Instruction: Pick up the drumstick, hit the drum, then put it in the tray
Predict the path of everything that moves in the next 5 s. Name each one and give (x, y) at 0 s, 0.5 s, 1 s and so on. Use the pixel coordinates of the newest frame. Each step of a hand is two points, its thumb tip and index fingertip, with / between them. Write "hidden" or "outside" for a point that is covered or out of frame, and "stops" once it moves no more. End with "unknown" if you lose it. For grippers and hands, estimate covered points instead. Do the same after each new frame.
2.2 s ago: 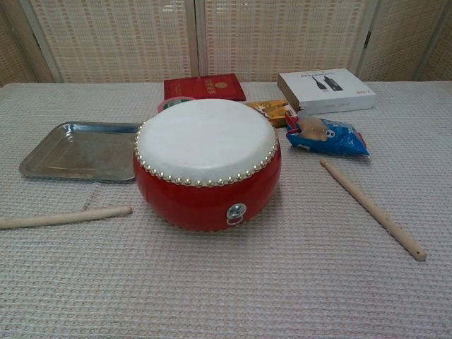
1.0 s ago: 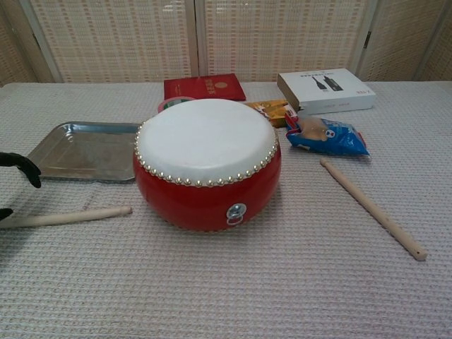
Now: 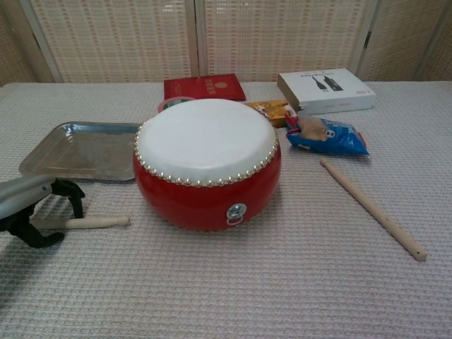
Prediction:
wooden drumstick: (56, 224) (54, 229) (49, 225) (34, 213) (43, 186) (34, 188) (35, 200) (38, 199) (41, 202) (43, 205) (49, 211)
left robot hand: (63, 236)/(79, 218) (71, 239)/(86, 223) (71, 239)/(81, 227) (64, 217)/(67, 200) (50, 187)/(53, 160) (38, 181)/(44, 163) (49, 182)/(53, 163) (58, 196)/(62, 173) (71, 222)/(69, 195) (80, 236)/(68, 213) (85, 243)/(63, 223)

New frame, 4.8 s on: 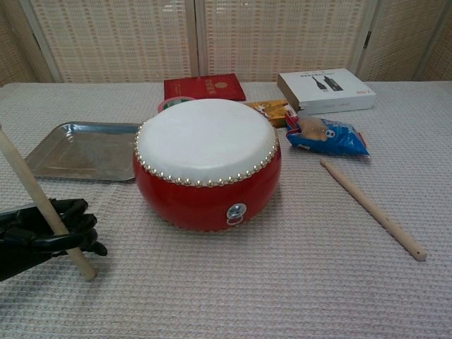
wooden drumstick: (45, 206) (54, 219) (56, 221) (49, 224) (46, 227) (49, 228) (50, 217) (44, 174) (66, 96) (132, 96) (135, 96)
left robot hand: (83, 239)/(65, 219) (88, 249)/(60, 228) (88, 240)/(46, 222) (88, 262)/(39, 239) (89, 286)/(35, 260) (90, 293)/(32, 273) (89, 266)/(28, 261) (76, 206)/(18, 198) (73, 116)/(27, 104) (126, 107)/(100, 98) (130, 110)/(105, 99)

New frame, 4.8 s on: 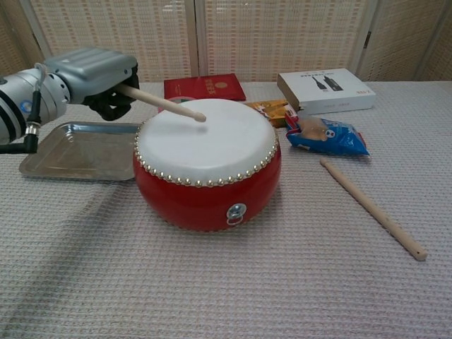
left robot hand: (129, 107)/(103, 96) (131, 114)/(107, 104) (133, 113)/(107, 103) (137, 107)/(108, 95) (138, 106)/(108, 93) (136, 111)/(108, 99) (132, 115)/(107, 104) (134, 105)/(108, 93) (134, 103)/(107, 92) (132, 111)/(107, 100) (126, 108)/(102, 98)

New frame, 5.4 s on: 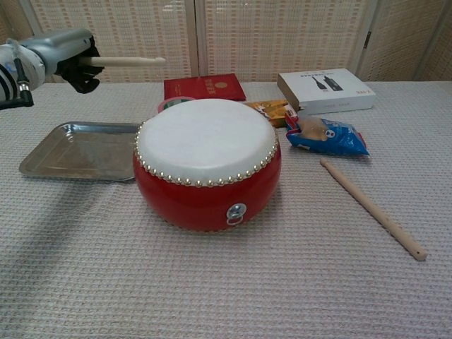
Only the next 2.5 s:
wooden drumstick: (101, 62) (103, 101) (112, 122) (118, 143) (118, 153) (118, 152)
left robot hand: (97, 82)/(76, 69) (95, 118)/(82, 106) (101, 133)/(103, 118) (105, 144)/(121, 112) (86, 123)/(104, 82) outside

